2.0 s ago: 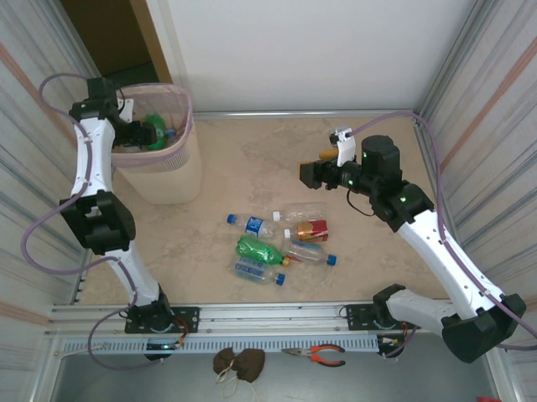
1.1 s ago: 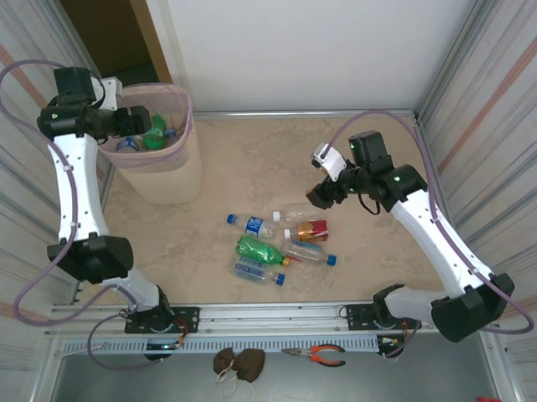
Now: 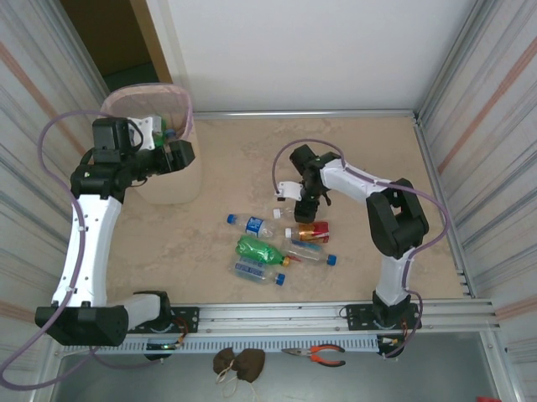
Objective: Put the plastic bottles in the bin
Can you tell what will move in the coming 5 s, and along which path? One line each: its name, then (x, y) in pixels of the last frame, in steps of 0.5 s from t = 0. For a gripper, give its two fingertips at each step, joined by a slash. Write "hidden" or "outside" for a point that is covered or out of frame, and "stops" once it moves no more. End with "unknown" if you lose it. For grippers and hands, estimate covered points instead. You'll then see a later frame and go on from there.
clear bottle with white cap: (301, 212) (310, 201) (311, 198) (308, 193) (304, 154) (300, 128) (296, 124) (294, 126) (280, 119) (224, 97) (166, 88)
robot's left gripper: (171, 156)/(193, 151) (174, 154)/(196, 150) (183, 155)/(204, 151) (191, 150)/(212, 147) (214, 137)/(231, 140) (263, 132)/(277, 147) (290, 126)/(301, 146) (301, 127)/(308, 143) (295, 125)/(302, 140) (225, 88)/(240, 97) (155, 86)/(173, 86)
robot's right gripper: (301, 218)/(302, 200) (315, 210)/(320, 192) (320, 218)/(325, 202) (317, 212)/(322, 199) (298, 177)/(306, 166) (290, 153)/(297, 142) (286, 160)/(289, 146) (285, 163)/(287, 147) (286, 170)/(292, 147) (293, 178)/(300, 154) (295, 183)/(302, 159)

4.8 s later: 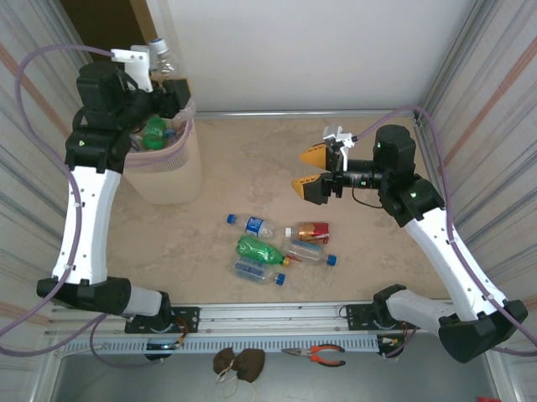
clear bottle with white cap: (172, 80) (156, 99) (160, 113) (164, 128) (165, 132) stops
robot's left gripper: (169, 80)/(187, 82) (151, 99)/(167, 97) (162, 122)/(176, 120) (171, 142)/(183, 140) (169, 149)/(186, 146) (158, 133)/(181, 130) (156, 118)/(177, 118) (206, 147)/(227, 153) (218, 177)/(237, 168) (215, 218)/(225, 202) (228, 227)/(233, 211)
robot's right gripper: (294, 182)/(301, 158) (296, 184)/(303, 160) (296, 184)/(304, 160) (296, 184)/(304, 160) (296, 182)/(306, 158) (296, 183)/(308, 160) (297, 184)/(309, 162) (299, 186)/(313, 165) (298, 188)/(312, 167) stops

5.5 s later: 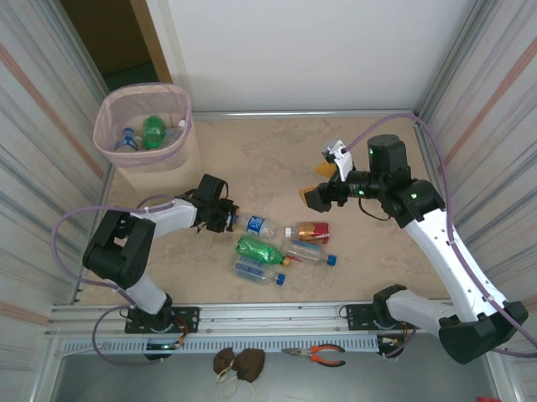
Pepsi bottle with blue label: (253, 225) (246, 201) (239, 178) (218, 146) (177, 108) hidden hidden hidden hidden (156, 117) (157, 117)
robot's left gripper: (236, 223)/(238, 215) (232, 218)/(234, 210) (220, 185)/(221, 176) (191, 137)/(193, 127) (136, 79)/(145, 74) (151, 64)/(163, 69) (152, 88)/(161, 94) (157, 99)/(164, 106) (157, 100)/(164, 107) (165, 103)/(178, 115) (162, 93)/(180, 106)

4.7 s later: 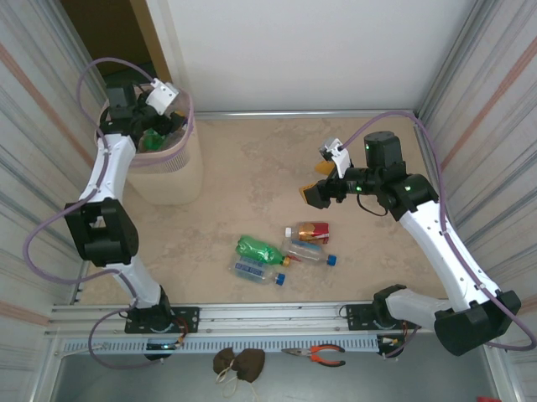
robot's left gripper: (166, 100)/(181, 114) (155, 90)/(173, 101) (128, 105)/(145, 103) (137, 116)/(153, 111) (153, 109)/(167, 106) (167, 109)/(181, 106) (178, 102)/(193, 103) (248, 168)/(257, 183) (251, 237)/(247, 256) (248, 259)/(242, 279) (255, 260)/(250, 280)
robot's right gripper: (301, 189)/(315, 169) (301, 189)/(315, 169) (301, 188)/(315, 168) (300, 188)/(314, 168) (300, 188)/(314, 169) (300, 189)/(314, 169) (302, 201)/(316, 182) (303, 214)/(316, 194) (308, 215)/(321, 194) stops

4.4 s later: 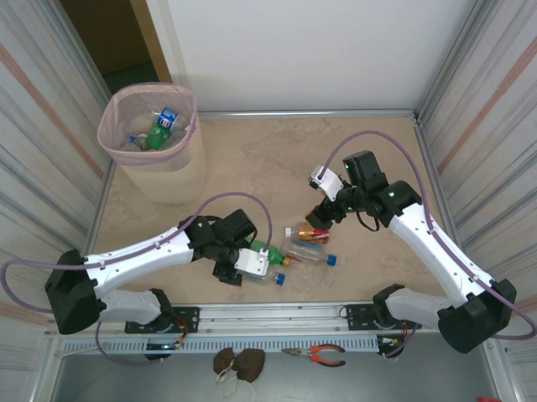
clear water bottle with blue cap and pale blue label: (257, 271) (257, 272) (257, 273) (260, 268) (264, 260) (248, 191) (209, 124) (143, 82) (134, 105) (126, 127) (137, 127)
robot's left gripper: (248, 259)/(242, 279) (255, 259)/(250, 279) (256, 263)/(251, 282) (256, 266)/(253, 280) (260, 259)/(257, 272) (253, 205)/(257, 218) (205, 120)/(216, 127) (133, 91)/(148, 95) (115, 118)/(130, 119) (113, 118)/(135, 120) (103, 111)/(127, 113)
robot's right gripper: (308, 215)/(322, 194) (308, 216)/(322, 195) (309, 218)/(323, 197) (310, 218)/(323, 197) (311, 217)/(326, 195) (317, 207)/(333, 187) stops

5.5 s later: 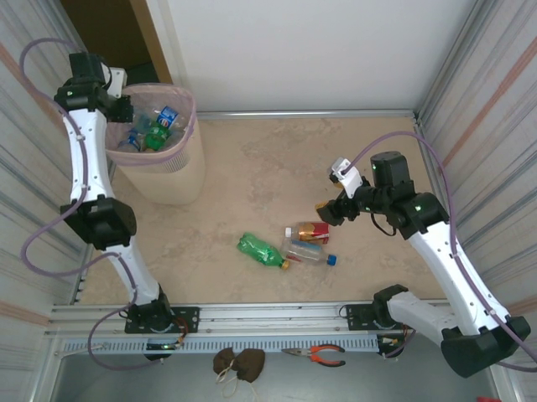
clear water bottle with blue cap and pale blue label: (137, 125) (138, 122) (131, 128) (128, 130) (128, 131) (129, 131) (130, 133) stops
robot's left gripper: (120, 111)/(125, 112) (130, 109)/(134, 109) (139, 116)/(143, 116) (131, 107)/(138, 107) (119, 113)/(124, 114) (117, 126)/(121, 126) (125, 130)/(128, 130) (119, 134)/(123, 134) (134, 140)/(141, 140) (169, 169)/(176, 169) (164, 178)/(173, 178)
robot's right gripper: (318, 206)/(334, 184) (318, 206)/(335, 184) (318, 205)/(335, 184) (316, 198)/(333, 186) (314, 197)/(331, 191) (312, 196)/(330, 191) (313, 196)/(330, 191) (312, 200)/(330, 197) (304, 216)/(322, 212) (267, 240)/(279, 224) (244, 255)/(255, 237)

